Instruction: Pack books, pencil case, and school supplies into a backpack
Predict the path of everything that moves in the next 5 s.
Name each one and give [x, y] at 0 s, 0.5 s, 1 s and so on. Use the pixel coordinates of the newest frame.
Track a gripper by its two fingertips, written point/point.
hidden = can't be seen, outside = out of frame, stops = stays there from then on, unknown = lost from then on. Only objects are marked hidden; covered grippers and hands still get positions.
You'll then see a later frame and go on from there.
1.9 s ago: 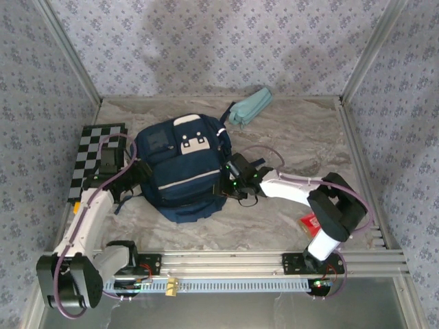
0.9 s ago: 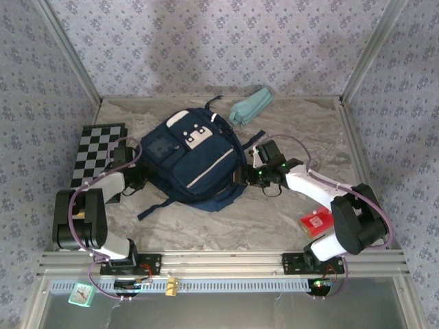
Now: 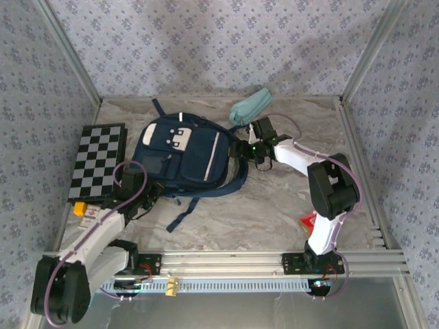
navy blue backpack: [189, 156] [194, 162] [207, 163] [216, 163] [216, 161] [217, 160] [216, 160] [216, 159] [213, 159] [209, 160] [208, 158]
left gripper: [160, 185]/[163, 189] [167, 191]/[171, 196] [180, 193]/[183, 197] [189, 193]/[191, 197] [193, 193]/[194, 197] [192, 194]/[193, 198] [189, 194]/[191, 198] [188, 190]/[190, 194] [183, 186]/[185, 190] [174, 183]/[176, 188] [169, 178]/[171, 183]
right gripper: [230, 147]/[230, 154] [233, 178]/[235, 190] [210, 199]/[214, 210] [198, 211]/[203, 222] [201, 209]/[206, 218] [201, 206]/[206, 215] [200, 205]/[204, 213] [201, 207]/[205, 215] [205, 208]/[210, 216] [211, 208]/[216, 215] [215, 208]/[220, 215]

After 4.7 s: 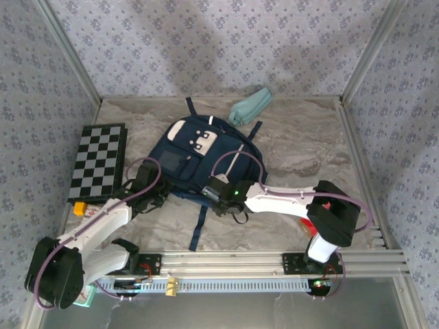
navy blue backpack: [208, 160] [208, 157] [208, 154] [208, 151] [207, 151] [206, 150] [205, 150] [204, 150] [200, 150] [193, 152] [193, 154]
left gripper: [170, 182]/[172, 187] [168, 175]/[170, 180] [166, 167]/[168, 172] [164, 160]/[166, 165] [180, 161]/[184, 168] [199, 180]/[202, 186] [199, 183]/[200, 189] [193, 178]/[194, 184] [178, 169]/[179, 175] [162, 158]/[166, 164] [160, 166]/[164, 172]
right gripper: [213, 208]/[218, 215] [217, 208]/[221, 215] [220, 207]/[224, 214] [224, 206]/[227, 213] [217, 205]/[221, 212] [217, 205]/[221, 211] [215, 204]/[219, 211] [221, 203]/[225, 210] [219, 202]/[223, 209] [193, 204]/[198, 211] [203, 203]/[207, 210]

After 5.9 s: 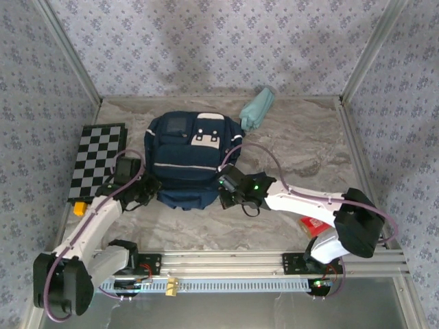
left gripper: [158, 182]/[160, 186] [150, 172]/[148, 182] [171, 180]/[162, 200] [179, 189]/[173, 206] [172, 189]/[170, 200] [165, 190]/[168, 195] [178, 185]/[174, 196] [189, 189]/[186, 196] [188, 193]/[187, 197] stops
right gripper: [220, 202]/[224, 208] [200, 208]/[206, 217] [196, 208]/[202, 217] [200, 205]/[206, 214] [210, 193]/[215, 202] [220, 182]/[225, 191] [214, 158]/[216, 168] [209, 147]/[209, 155] [207, 148]/[208, 156] [207, 151]/[208, 158] [204, 151]/[205, 158]

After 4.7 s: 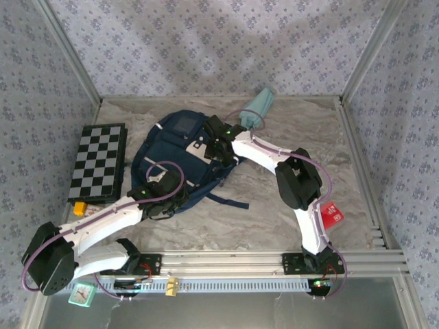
navy blue backpack: [185, 160] [184, 160] [184, 160] [184, 160] [182, 159] [192, 157] [201, 154] stops
left gripper: [188, 193]/[187, 197] [188, 193]/[187, 197] [189, 193]/[187, 197] [189, 194]/[187, 199] [189, 195]/[187, 199] [180, 189]/[180, 194] [186, 183]/[186, 191] [226, 179]/[224, 190] [220, 180]/[219, 187] [197, 186]/[195, 192] [193, 190]/[192, 195]
right gripper: [206, 151]/[208, 158] [203, 151]/[205, 158] [203, 151]/[204, 158] [203, 151]/[205, 158] [204, 150]/[206, 157] [213, 148]/[217, 157] [221, 146]/[227, 157] [224, 139]/[232, 152] [233, 138]/[238, 149] [213, 146]/[214, 156] [204, 156]/[207, 165]

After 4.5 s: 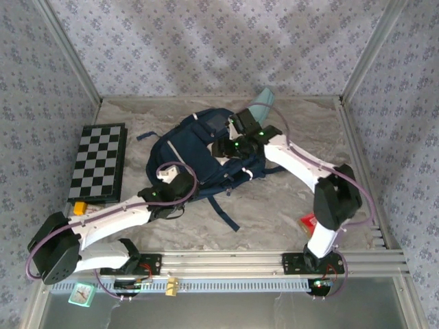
left gripper: [197, 186]/[195, 192] [193, 190]/[192, 195] [188, 187]/[187, 193] [184, 181]/[182, 188] [188, 176]/[185, 185] [217, 174]/[216, 182] [223, 168]/[221, 175] [212, 163]/[211, 171] [197, 163]/[196, 170] [191, 164]/[190, 171] [194, 166]/[194, 172]
right gripper: [213, 146]/[214, 156] [204, 156]/[207, 165] [202, 156]/[207, 164] [202, 152]/[208, 160] [202, 149]/[210, 156] [203, 144]/[209, 153] [204, 140]/[210, 148] [204, 141]/[211, 149] [203, 143]/[211, 152] stops

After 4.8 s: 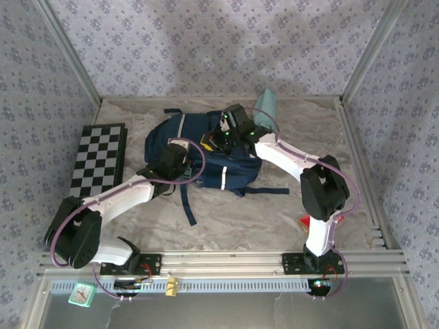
navy blue backpack: [203, 151] [199, 153] [196, 155] [193, 157] [193, 157] [194, 156] [193, 154] [187, 162] [190, 161] [193, 160] [199, 155]
left gripper: [190, 164]/[189, 171] [201, 167]/[200, 174] [212, 170]/[210, 177] [221, 172]/[219, 179] [218, 173]/[216, 180] [203, 180]/[202, 187] [197, 184]/[195, 191] [222, 186]/[219, 196] [211, 186]/[208, 195] [199, 185]/[196, 195] [187, 186]/[185, 201]
right gripper: [201, 142]/[210, 150] [207, 145]/[218, 155] [213, 148]/[227, 159] [218, 152]/[232, 164] [217, 158]/[226, 165] [219, 153]/[228, 158] [221, 145]/[229, 150] [227, 149]/[241, 159] [226, 151]/[238, 159] [227, 151]/[237, 158] [229, 143]/[241, 153]

